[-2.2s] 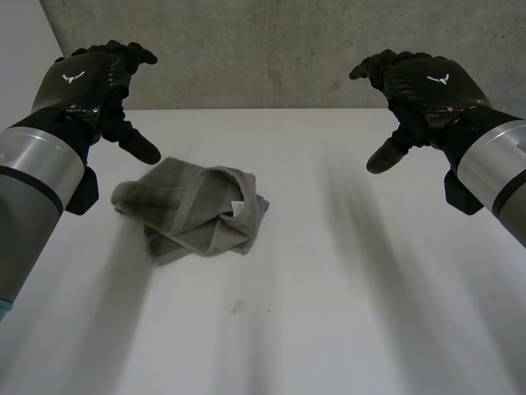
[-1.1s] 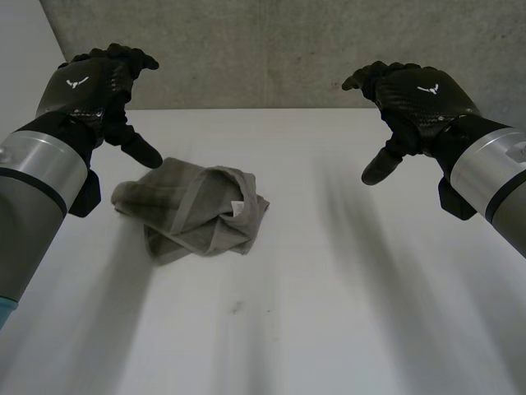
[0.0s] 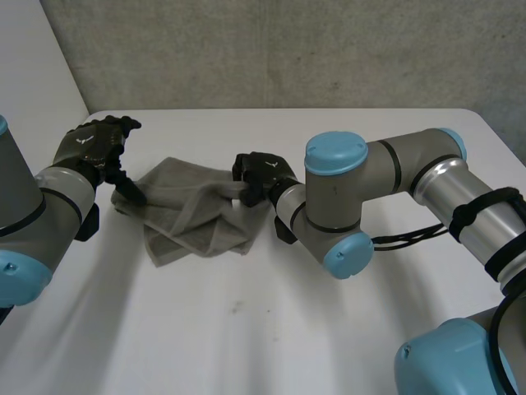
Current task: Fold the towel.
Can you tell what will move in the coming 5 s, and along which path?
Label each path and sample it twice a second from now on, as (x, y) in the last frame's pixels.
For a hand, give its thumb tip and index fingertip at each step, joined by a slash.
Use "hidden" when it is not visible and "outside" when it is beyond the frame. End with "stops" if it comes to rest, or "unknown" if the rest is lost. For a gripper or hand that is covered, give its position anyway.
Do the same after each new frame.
gray towel: (192, 210) (252, 228) (288, 239) (278, 237) (245, 167) (232, 127) (260, 215) (247, 208) (251, 170) (259, 124) (267, 78)
left robot hand: (143, 202)/(140, 126) (163, 218)/(169, 143) (172, 227)/(189, 165) (173, 219)/(190, 172) (177, 212)/(188, 169) outside (149, 211)/(156, 198) (132, 146)/(142, 135) outside outside outside
right robot hand: (243, 198)/(235, 178) (338, 242)/(307, 193) (377, 290)/(335, 221) (355, 278)/(328, 227) (366, 159)/(352, 132) (387, 123)/(365, 94) (366, 272)/(336, 227) (328, 291)/(311, 233) outside outside outside

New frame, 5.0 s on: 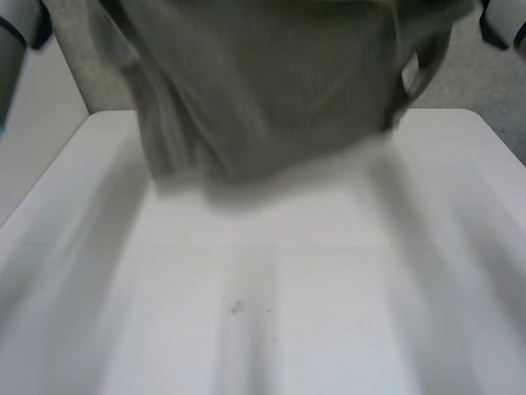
gray towel: (267, 78) (269, 150) (283, 212) (276, 203) (260, 211) (258, 218) (260, 219) (261, 220) (286, 207) (297, 198) (287, 159)
left robot hand: outside (123, 142)/(130, 131) (154, 180)/(163, 169) (151, 145)/(161, 134) (128, 165)/(137, 155) (129, 187)/(137, 178) (132, 195)/(140, 186) (135, 199)/(142, 190) (136, 235)/(151, 212) (119, 220)/(125, 205) (60, 111)/(72, 94)
right robot hand: outside (401, 190)/(372, 146) (326, 273)/(292, 204) (304, 255)/(297, 217) (388, 248)/(375, 229) (391, 280)/(377, 246) (389, 262)/(376, 234) (390, 230)/(381, 214) (435, 175)/(422, 157) (472, 183)/(462, 169) outside

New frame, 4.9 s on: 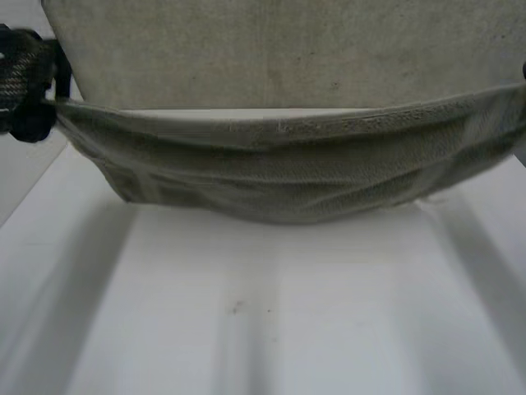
gray towel: (291, 160) (271, 155) (277, 186) (282, 217) (283, 229) (282, 227) (280, 225) (292, 228) (313, 232) (320, 235) (305, 235)
left robot hand: (51, 118)/(62, 100) (97, 86)/(110, 72) (93, 144)/(106, 131) (89, 202)/(101, 190) (96, 222)/(110, 196) (111, 215)/(128, 168) (126, 209)/(146, 140) (135, 210)/(154, 130) (140, 216)/(155, 133) (146, 220)/(159, 135) (153, 221)/(168, 136)
right robot hand: outside (464, 74)/(446, 56) (480, 135)/(460, 118) (496, 195)/(474, 180) (492, 222)/(467, 197) (475, 226)/(448, 183) (458, 230)/(428, 169) (455, 213)/(428, 157) (460, 183)/(441, 146) (451, 179)/(435, 153) (419, 212)/(401, 185)

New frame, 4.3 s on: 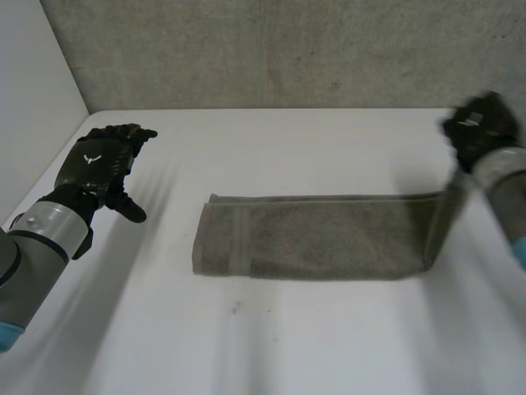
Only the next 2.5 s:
gray towel: (325, 235) (311, 235) (297, 235) (284, 234) (242, 239) (246, 245)
left robot hand: (143, 219)/(155, 134) (150, 221)/(165, 136) (157, 222)/(174, 137) (164, 216)/(182, 128) (174, 158)/(173, 63) (221, 263)/(233, 193)
right robot hand: (464, 165)/(449, 140) (432, 198)/(415, 172) (400, 231)/(381, 205) (374, 245)/(351, 214) (245, 281)/(183, 234) (284, 263)/(260, 199)

